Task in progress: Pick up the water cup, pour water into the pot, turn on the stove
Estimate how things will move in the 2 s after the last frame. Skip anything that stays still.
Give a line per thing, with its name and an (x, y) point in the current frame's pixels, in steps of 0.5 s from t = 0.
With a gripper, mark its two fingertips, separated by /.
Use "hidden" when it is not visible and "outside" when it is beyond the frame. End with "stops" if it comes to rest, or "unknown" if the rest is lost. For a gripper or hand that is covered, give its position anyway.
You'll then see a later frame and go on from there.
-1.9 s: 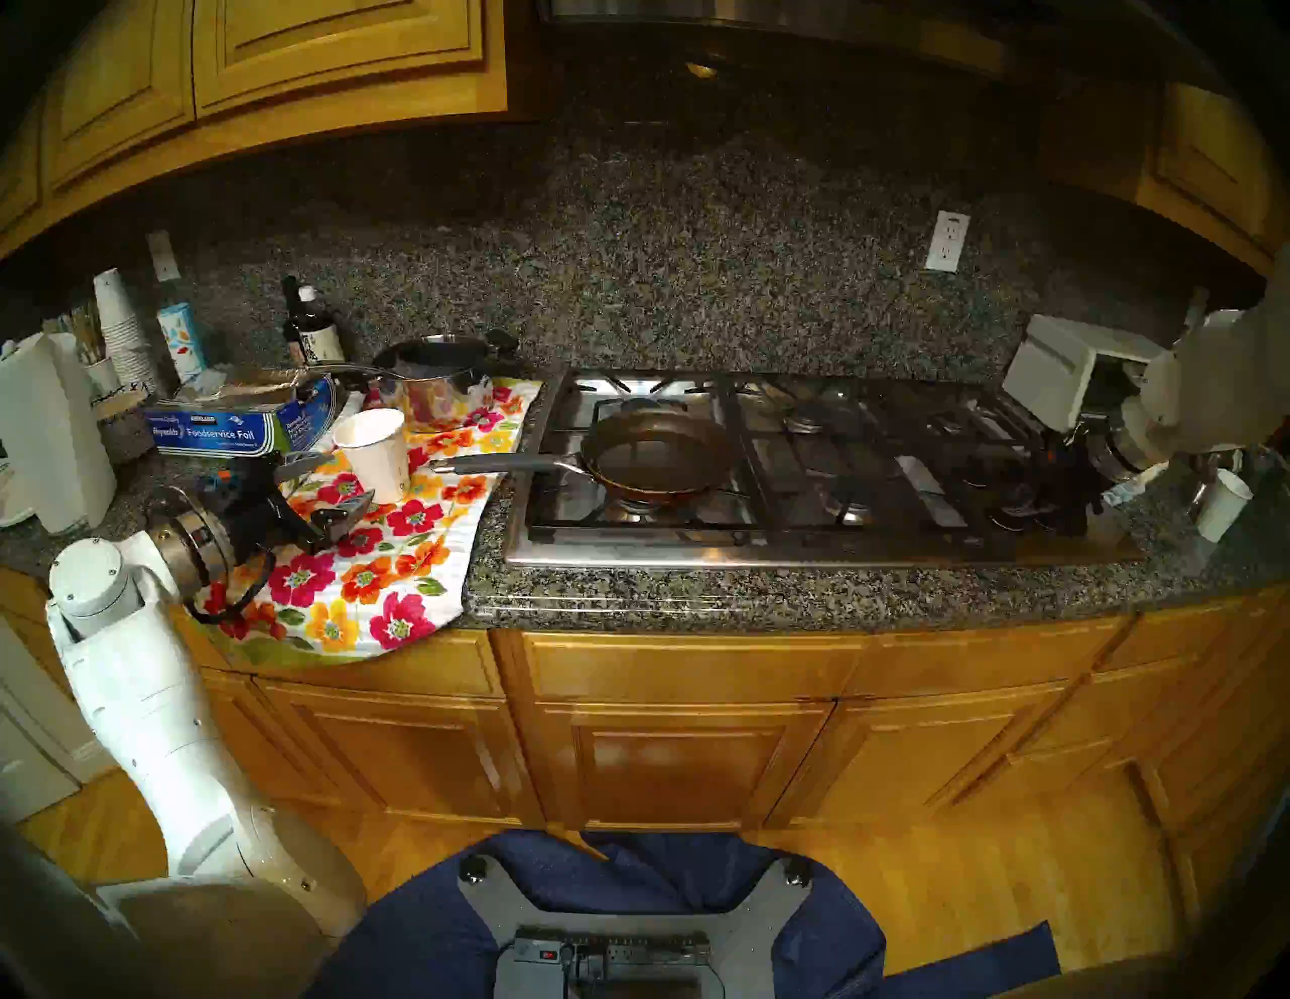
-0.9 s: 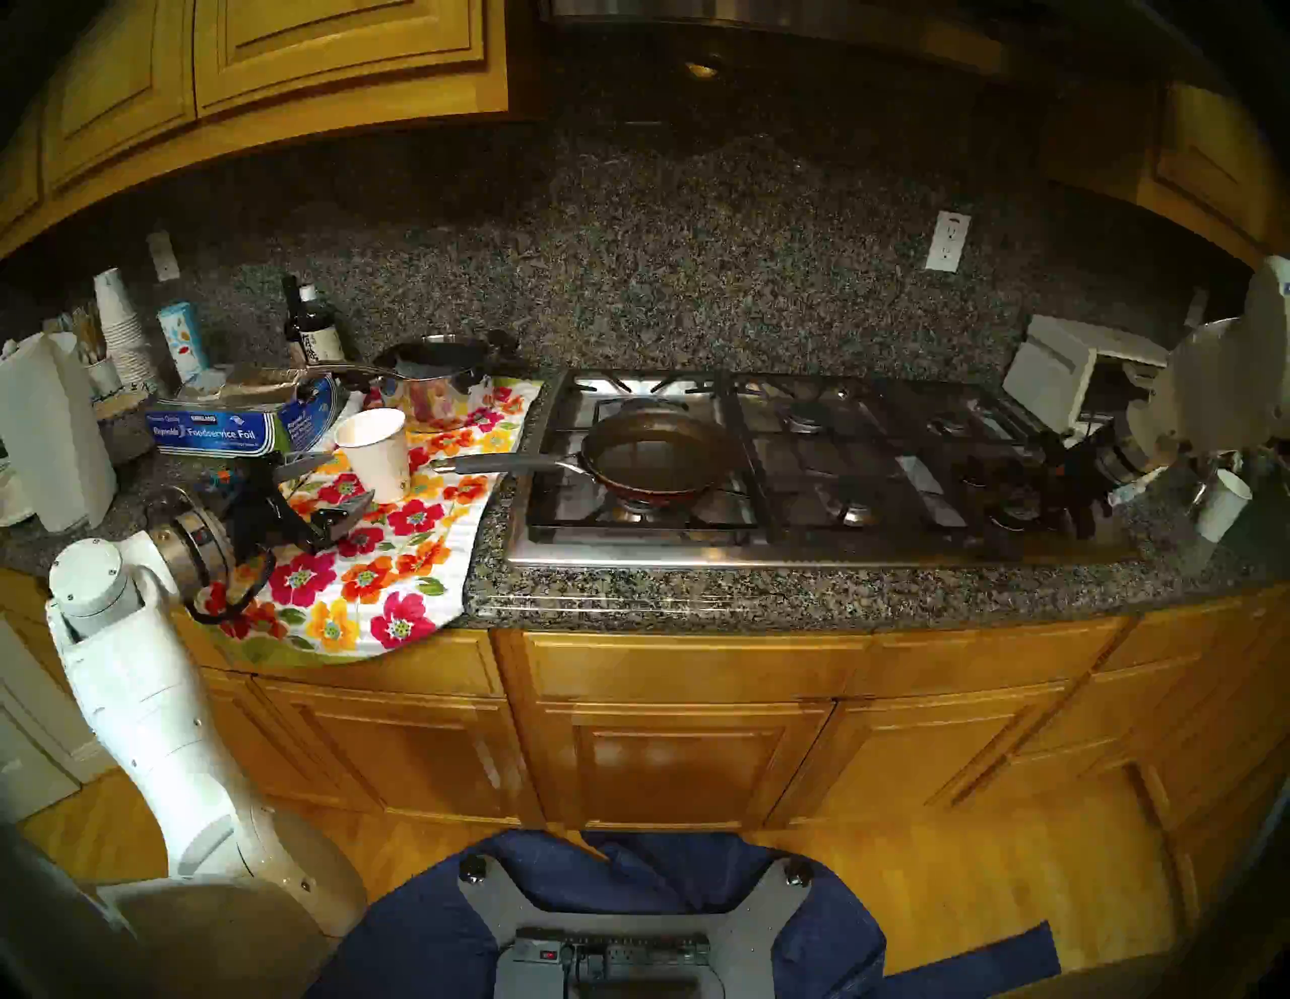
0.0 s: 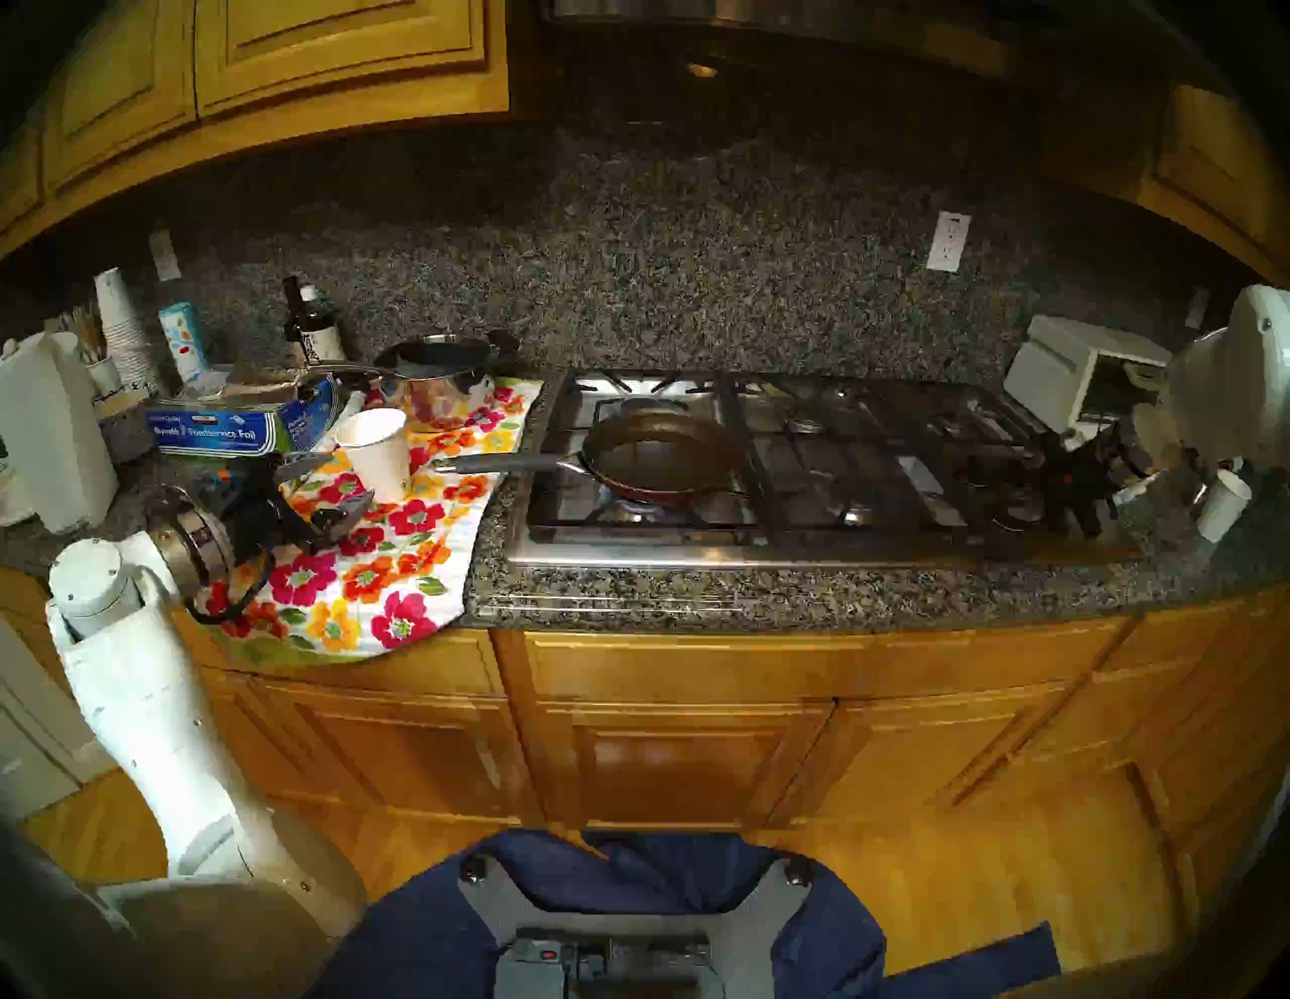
right gripper: (1020, 518)/(1002, 510) (1040, 524)/(1006, 496) (1060, 514)/(1024, 467) (1122, 495)/(1092, 446) (1135, 463)/(1110, 412)

